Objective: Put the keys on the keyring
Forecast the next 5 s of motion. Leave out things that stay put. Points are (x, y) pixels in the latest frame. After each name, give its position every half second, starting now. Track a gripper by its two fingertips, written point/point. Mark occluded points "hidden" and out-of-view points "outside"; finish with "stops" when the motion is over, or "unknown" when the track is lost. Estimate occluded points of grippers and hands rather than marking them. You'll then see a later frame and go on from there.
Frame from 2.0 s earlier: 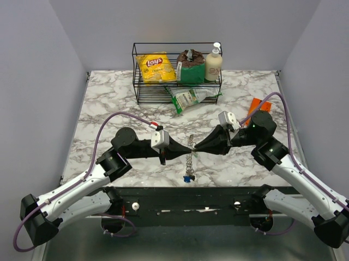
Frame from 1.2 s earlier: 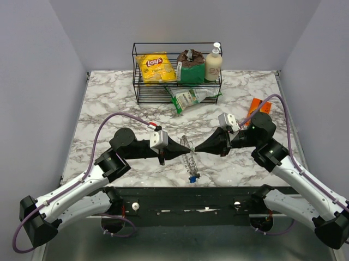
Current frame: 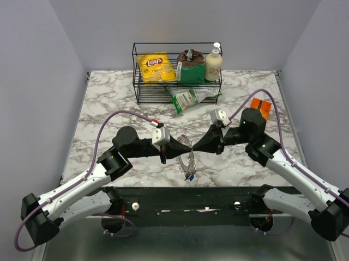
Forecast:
large metal keyring disc: (186, 154) (185, 153) (184, 152) (188, 150) (184, 149) (187, 149) (190, 154) (193, 155) stops
key with green tag: hidden hidden (193, 148) (191, 145) (191, 144) (192, 144) (195, 150) (196, 152) (196, 152) (197, 153) (198, 154)
key with blue tag: (190, 177) (187, 177) (182, 176) (186, 173) (184, 173) (187, 171) (187, 176) (190, 178) (188, 179) (186, 179) (191, 178)
key with black tag: (187, 177) (188, 175) (187, 174) (194, 172) (191, 170) (194, 169) (194, 175) (197, 177) (195, 178) (194, 178) (198, 178)
robot's left gripper: (192, 150)/(192, 150) (193, 149)/(193, 149) (190, 146)/(190, 146) (189, 145)/(189, 145) (189, 142)/(189, 142) (190, 142)/(190, 142) (194, 151)/(194, 151) stops
robot's right gripper: (191, 148)/(191, 148) (192, 147)/(191, 145) (196, 150)/(199, 135) (199, 152)/(203, 132) (199, 151)/(204, 132) (200, 153)/(204, 133) (201, 159)/(198, 143) (198, 157)/(195, 143) (196, 151)/(195, 149) (198, 153)/(197, 146) (197, 153)/(196, 146)

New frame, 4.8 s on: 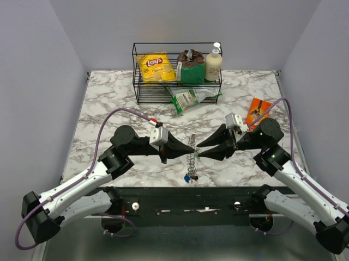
key with blue tag: (187, 178) (195, 179) hidden (184, 173) stops
key with black tag: (195, 178) (202, 177) (196, 182) (191, 178) (189, 176) (189, 176) (190, 177) (190, 176) (190, 176) (191, 180) (191, 177)
robot's left gripper: (195, 150)/(195, 150) (196, 151)/(196, 151) (195, 149)/(195, 153) (193, 137)/(193, 149) (195, 141)/(195, 150) (195, 144)/(194, 150) (196, 148)/(196, 148) (195, 149)/(195, 149) (193, 149)/(193, 149) (197, 150)/(197, 150) (197, 150)/(197, 150)
robot's right gripper: (198, 154)/(197, 145) (196, 150)/(196, 148) (196, 150)/(196, 150) (196, 149)/(196, 149) (195, 149)/(195, 149) (195, 149)/(195, 149) (195, 149)/(195, 149) (197, 150)/(197, 142) (200, 148)/(202, 133) (202, 153)/(202, 143) (200, 153)/(200, 146)

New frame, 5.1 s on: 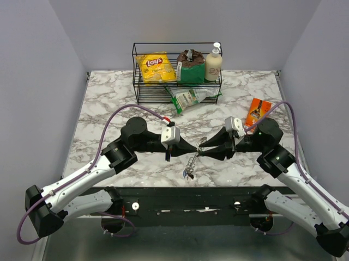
large metal keyring disc: (196, 155) (195, 155) (194, 157) (194, 154) (193, 153) (192, 150) (193, 142) (197, 128) (194, 127) (190, 133) (189, 134)
key with green tag: (200, 151) (198, 151) (198, 151) (197, 150) (196, 147) (195, 147) hidden hidden (189, 133) (189, 136) (187, 138)
key with blue tag: (185, 175) (185, 175) (184, 177) (184, 174) (184, 173) (190, 173) (190, 159) (196, 142) (200, 141) (199, 145) (199, 146)
key with black tag: (191, 176) (190, 177) (190, 179) (190, 176) (190, 176) (197, 171) (195, 159) (200, 142) (207, 140) (206, 144) (206, 145)
robot's left gripper: (197, 150)/(197, 150) (196, 150)/(196, 150) (195, 149)/(195, 149) (196, 149)/(196, 149) (195, 145)/(195, 145) (194, 143)/(194, 143) (195, 134)/(195, 134) (202, 108)/(202, 108) (189, 131)/(189, 131) (183, 135)/(187, 137) (170, 121)/(186, 126)
robot's right gripper: (200, 153)/(199, 146) (200, 152)/(200, 149) (200, 151)/(200, 150) (198, 150)/(198, 150) (201, 160)/(201, 142) (203, 156)/(207, 134) (202, 153)/(207, 132) (201, 154)/(206, 133) stops

